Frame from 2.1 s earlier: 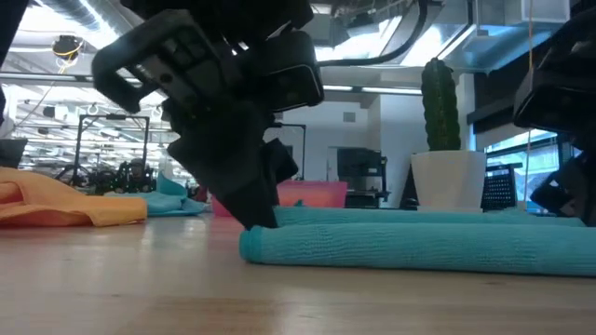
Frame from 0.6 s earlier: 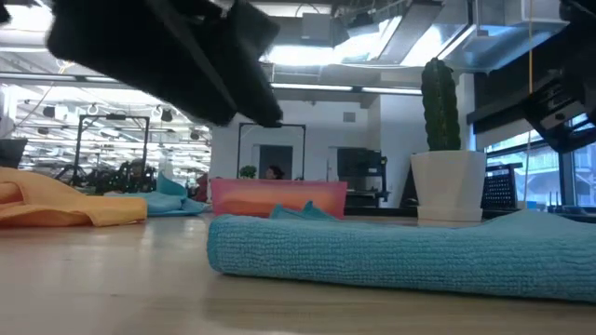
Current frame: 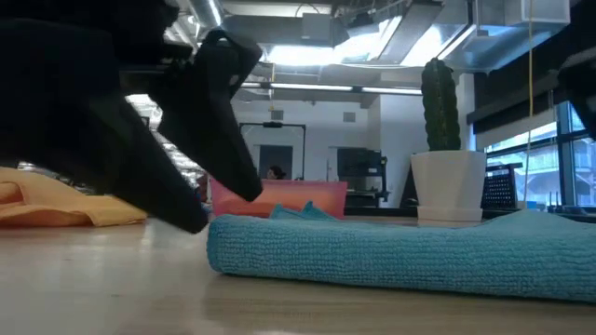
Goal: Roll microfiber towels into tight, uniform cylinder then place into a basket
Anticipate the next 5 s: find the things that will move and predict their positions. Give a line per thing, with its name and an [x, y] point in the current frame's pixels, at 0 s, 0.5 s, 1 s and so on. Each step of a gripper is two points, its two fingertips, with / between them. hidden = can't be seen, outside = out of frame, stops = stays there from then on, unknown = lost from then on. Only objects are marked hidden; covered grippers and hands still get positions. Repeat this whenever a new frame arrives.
teal microfiber towel: [410, 255] [410, 256] [412, 259] [418, 255] [427, 251] [426, 234] [418, 211] [425, 221] [418, 215] [413, 225] [409, 235]
robot's left gripper: [254, 197]/[207, 226] [258, 194]/[211, 222] [268, 240]/[225, 279] [287, 235]/[256, 269] [291, 237]/[270, 263] [279, 256]/[279, 257] [270, 176]/[270, 176] [283, 195]/[283, 195] [271, 206]/[271, 206] [257, 227]/[257, 227] [249, 229]/[249, 229]
robot's right gripper: outside outside outside outside/[590, 264] outside outside outside outside outside outside outside

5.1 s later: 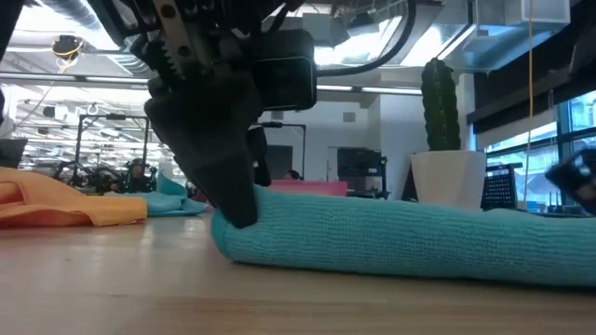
teal microfiber towel: [408, 237] [409, 235] [410, 234] [410, 234] [410, 235] [413, 214] [416, 205] [418, 218] [415, 225] [404, 228] [398, 228]
robot's left gripper: [248, 226]/[248, 226] [258, 218]/[258, 218] [259, 218]/[259, 218] [258, 219]/[258, 219] [257, 219]/[257, 219] [238, 218]/[238, 218] [228, 200]/[228, 200] [262, 192]/[262, 192] [249, 218]/[249, 218] [259, 242]/[258, 240] [276, 195]/[271, 192]
robot's right gripper: outside outside outside outside/[554, 230] outside outside outside outside [555, 261]/[555, 261] [527, 268]/[526, 268] [534, 273]/[533, 274]

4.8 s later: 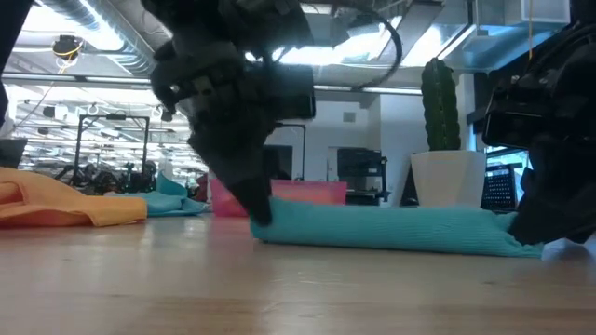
teal microfiber towel: [398, 229] [398, 227] [399, 228] [399, 229] [399, 225] [399, 227] [399, 228] [399, 229] [408, 231] stops
robot's left gripper: [270, 229]/[265, 224] [303, 154]/[290, 156] [293, 203]/[278, 219] [327, 210]/[306, 244] [329, 207]/[311, 242] [331, 171]/[305, 213] [334, 210]/[312, 248] [334, 225]/[316, 255] [325, 250]/[323, 252] [317, 259]/[317, 259] [316, 246]/[316, 246]
robot's right gripper: [531, 271]/[531, 272] [536, 274]/[536, 275] [535, 277]/[535, 277] [536, 277]/[536, 277] [536, 276]/[536, 277] [536, 276]/[536, 277] [538, 277]/[537, 277] [538, 277]/[537, 277] [541, 254]/[539, 256] [564, 217]/[528, 234] [573, 83]/[509, 110]

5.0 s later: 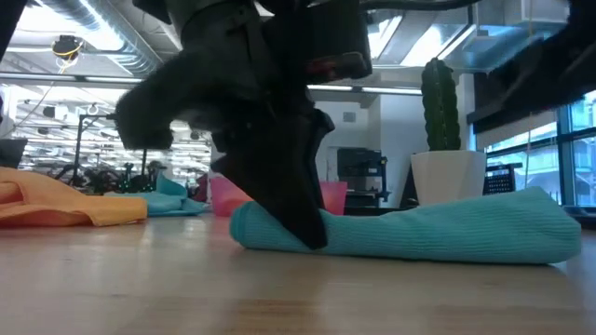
teal microfiber towel: [409, 231] [413, 230] [416, 231] [416, 228] [414, 223] [421, 223] [425, 224] [428, 224] [427, 224] [417, 225] [409, 227]
robot's left gripper: [316, 246]/[316, 246] [332, 243]/[332, 243] [343, 236]/[343, 236] [344, 232]/[344, 232] [343, 230]/[343, 230] [352, 221]/[352, 221] [370, 203]/[370, 203] [385, 195]/[385, 195] [380, 221]/[380, 221] [355, 218]/[355, 218] [345, 227]/[344, 227]
robot's right gripper: [573, 83]/[509, 110] outside/[511, 197] [570, 273]/[506, 214] [558, 264]/[517, 226] outside/[529, 188] outside/[557, 178] outside/[557, 216] outside/[561, 192] outside/[551, 181] outside/[562, 185] outside

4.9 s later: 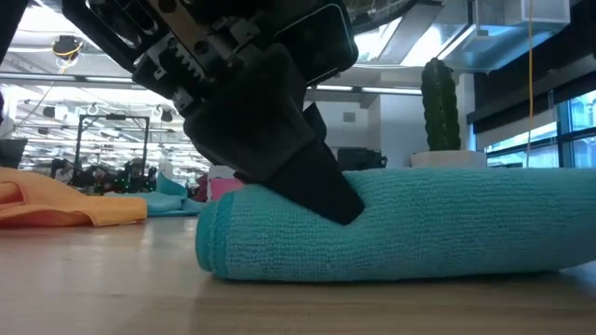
teal microfiber towel: [410, 225] [404, 235] [408, 228] [410, 214] [413, 219] [417, 211] [419, 213] [426, 230] [427, 226] [427, 226] [427, 234]
robot's left gripper: [352, 219]/[352, 219] [347, 235]/[336, 225] [322, 112]/[308, 94] [279, 103]/[252, 89] [283, 117]/[261, 109] [317, 186]/[302, 193] [341, 172]/[332, 180] [336, 257]/[327, 270] [330, 265]/[319, 277] stops
robot's right gripper: outside outside outside [580, 231]/[573, 231] [584, 226]/[579, 230] [563, 228]/[560, 233] [566, 232]/[563, 237] [574, 222]/[561, 234] [570, 139]/[524, 174] outside/[491, 38] [559, 192]/[555, 193]

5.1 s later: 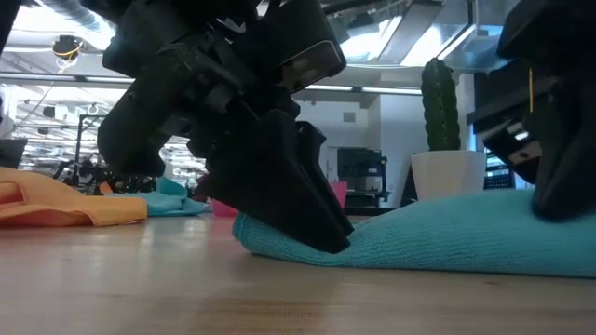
teal microfiber towel: [427, 235] [414, 239] [413, 231] [413, 231] [415, 232] [416, 232] [417, 228] [418, 227] [418, 228] [417, 229] [413, 226]
robot's left gripper: [333, 262]/[323, 273] [334, 240]/[323, 251] [311, 172]/[284, 187] [297, 185]/[270, 223] [296, 210]/[270, 254] [291, 243]/[282, 258] [285, 254]/[284, 255] [285, 258]/[285, 259] [284, 262]/[284, 262] stops
robot's right gripper: [553, 215]/[548, 216] [531, 249]/[528, 249] [537, 256]/[534, 256] [531, 259]/[528, 259] [532, 259]/[529, 259] [537, 260]/[534, 260] [519, 133]/[516, 133] outside outside/[530, 190] [581, 275]/[504, 214] [560, 255]/[485, 188]

